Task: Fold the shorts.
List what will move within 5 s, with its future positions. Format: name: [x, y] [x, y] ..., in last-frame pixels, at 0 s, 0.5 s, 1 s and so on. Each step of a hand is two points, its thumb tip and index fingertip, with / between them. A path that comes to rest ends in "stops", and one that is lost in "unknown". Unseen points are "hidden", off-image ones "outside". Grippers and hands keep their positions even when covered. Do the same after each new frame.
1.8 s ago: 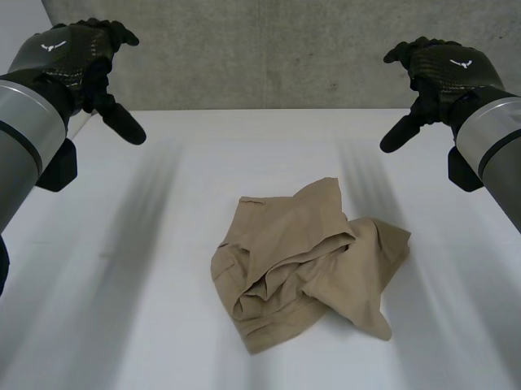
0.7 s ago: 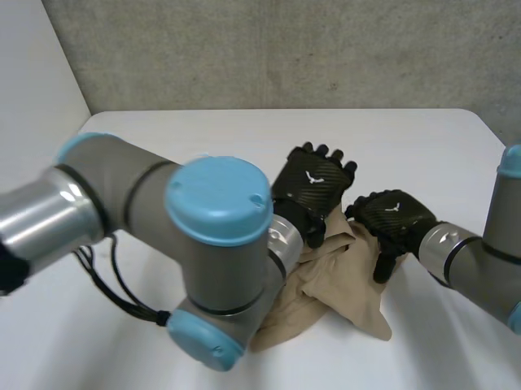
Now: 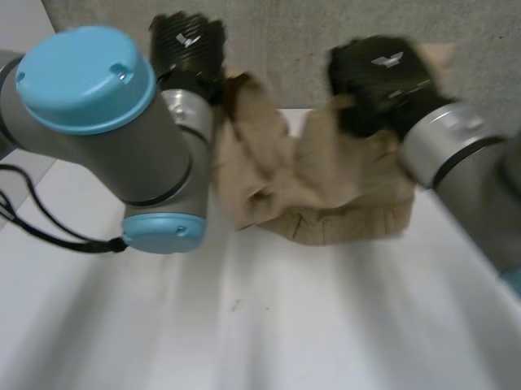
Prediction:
khaki shorts: [317, 163] [250, 219] [223, 242] [223, 242] [223, 234] [225, 231] [230, 232] [234, 231] [265, 85] [287, 187] [277, 211]
left robot hand: [225, 88]/[221, 32] [165, 136]/[163, 62] [188, 225]/[198, 152] [204, 258]/[215, 200] [167, 235]/[175, 180] [124, 227]/[139, 145] [256, 222]/[257, 135] [238, 248]/[244, 218] outside [200, 171]/[207, 146] [169, 202]/[194, 132]
right robot hand: [345, 124]/[335, 91] [331, 186]/[308, 118] [314, 277]/[286, 205] [307, 313]/[288, 266] [338, 246]/[325, 214] [367, 197]/[357, 167] [361, 222]/[348, 187] [366, 228]/[343, 180] outside [366, 188]/[353, 159] [363, 274]/[345, 237]

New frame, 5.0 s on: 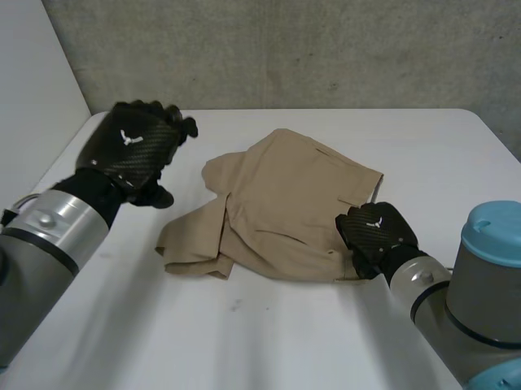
khaki shorts: [277, 211] [278, 213] [277, 214] [276, 215] [275, 221] [275, 221] [259, 203] [268, 226] [272, 196] [271, 86] [271, 183]
left robot hand: [169, 202]/[194, 132] [207, 253]/[210, 197] [190, 246]/[189, 202] [176, 245]/[176, 212] [176, 265]/[185, 231] [168, 261]/[177, 227] [161, 223]/[169, 188] [173, 198]/[185, 167] [180, 152]/[191, 121] [177, 71]/[181, 39] [175, 239]/[195, 194]
right robot hand: [363, 274]/[345, 237] [361, 284]/[340, 243] [358, 284]/[336, 242] [356, 282]/[333, 239] [354, 310]/[327, 236] [341, 326]/[324, 262] [347, 231]/[332, 191] [356, 200]/[338, 167] [362, 157]/[345, 126] [364, 94]/[353, 58] [388, 231]/[361, 194]

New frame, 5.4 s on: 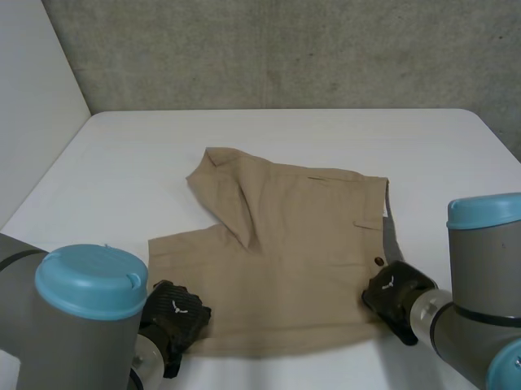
khaki shorts: [271, 260] [269, 262] [269, 262] [267, 258] [266, 257] [267, 254] [267, 250] [271, 240] [276, 204] [279, 194] [296, 202]
left robot hand: [173, 372]/[207, 319] [212, 201]/[239, 141] [208, 204]/[230, 175] [179, 214]/[198, 171] [191, 217]/[209, 177] [186, 271]/[208, 220] [174, 338]/[201, 273] [173, 324]/[197, 266] [203, 195]/[213, 160] [216, 148]/[220, 88] [206, 166]/[210, 85]
right robot hand: [408, 340]/[367, 302] [396, 319]/[358, 280] [395, 319]/[357, 280] [395, 320]/[358, 280] [396, 321]/[358, 280] [391, 308]/[358, 269] [385, 292]/[358, 254] [381, 267]/[359, 231] [368, 202]/[352, 170] [367, 173]/[357, 120] [399, 183]/[388, 124]

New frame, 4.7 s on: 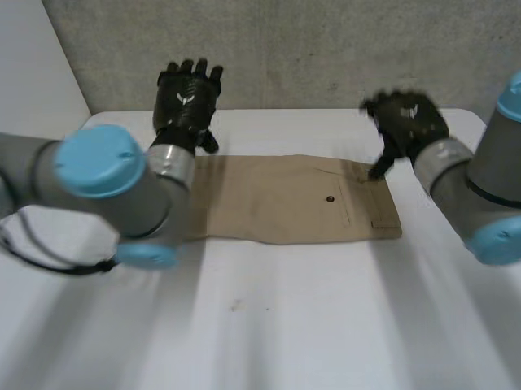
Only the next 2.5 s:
khaki shorts: [280, 199] [307, 204] [334, 210] [299, 208] stops
left robot hand: [213, 149]/[217, 70] [201, 177]/[206, 95] [188, 204]/[194, 121] [255, 177]/[276, 90] [253, 187]/[273, 110] [244, 180]/[259, 100]
right robot hand: [373, 175]/[363, 106] [416, 187]/[405, 136] [460, 199]/[446, 167] [285, 240]/[257, 205] [333, 223]/[306, 156] [336, 217]/[304, 145]

